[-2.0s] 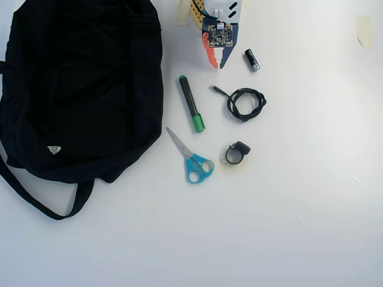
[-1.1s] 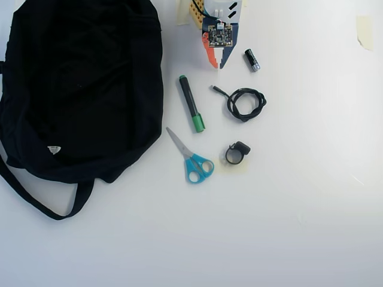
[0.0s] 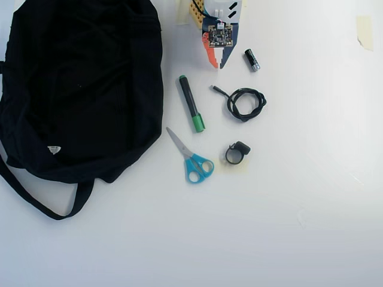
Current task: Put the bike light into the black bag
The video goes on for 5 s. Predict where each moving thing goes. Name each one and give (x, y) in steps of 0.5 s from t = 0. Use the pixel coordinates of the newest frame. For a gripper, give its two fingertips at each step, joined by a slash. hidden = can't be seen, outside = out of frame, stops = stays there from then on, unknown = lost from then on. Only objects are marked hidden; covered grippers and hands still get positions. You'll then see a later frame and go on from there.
gripper: (221, 65)/(221, 65) (224, 83)/(224, 83) (230, 101)/(230, 101) (232, 145)/(232, 145) (229, 175)/(228, 175) (229, 176)/(229, 177) (241, 156)/(241, 156) (248, 129)/(248, 130) (247, 111)/(247, 111) (246, 116)/(242, 128) (251, 131)/(247, 145)

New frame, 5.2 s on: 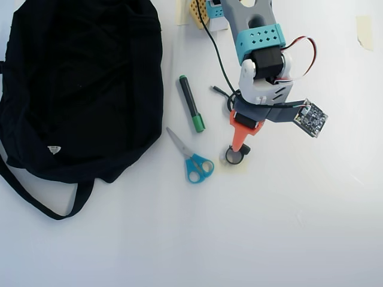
black bike light with ring mount: (238, 153) (238, 153) (238, 153) (238, 153) (238, 153) (237, 152) (237, 151) (236, 147) (235, 143) stops
gripper: (252, 134)/(249, 149) (252, 135)/(248, 150) (253, 135)/(250, 149) (254, 138)/(252, 153) (253, 139)/(251, 154) (247, 140)/(244, 154) (243, 139)/(241, 149) (242, 139)/(242, 141) (242, 138)/(242, 138) (242, 135)/(242, 135) (241, 135)/(240, 139)

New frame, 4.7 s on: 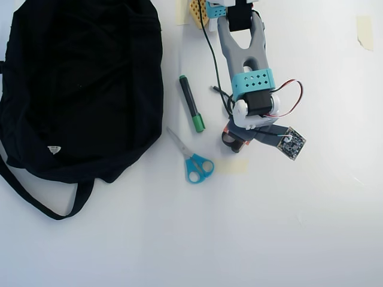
black bike light with ring mount: (233, 141) (233, 141) (232, 141) (232, 141) (233, 141) (234, 139) (235, 134) (239, 134) (238, 121) (230, 106) (201, 92)
gripper: (242, 135)/(242, 135) (238, 136)/(235, 145) (235, 139)/(231, 149) (235, 141)/(231, 150) (235, 141)/(232, 149) (236, 144)/(236, 144) (236, 136)/(236, 136) (238, 136)/(238, 137) (238, 125)/(238, 125) (230, 107)/(230, 107) (208, 93)/(208, 93)

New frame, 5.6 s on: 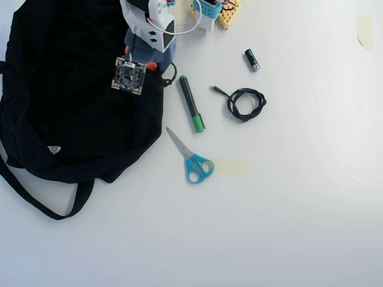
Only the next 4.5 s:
black bike light with ring mount: (166, 75) (119, 49) (88, 56) (92, 57) stops
gripper: (162, 79)/(162, 79) (122, 51)/(121, 51) (91, 58)/(91, 58) (87, 49)/(62, 38) (207, 70)/(207, 70) (217, 60)/(217, 60) (220, 64)/(220, 64) stops

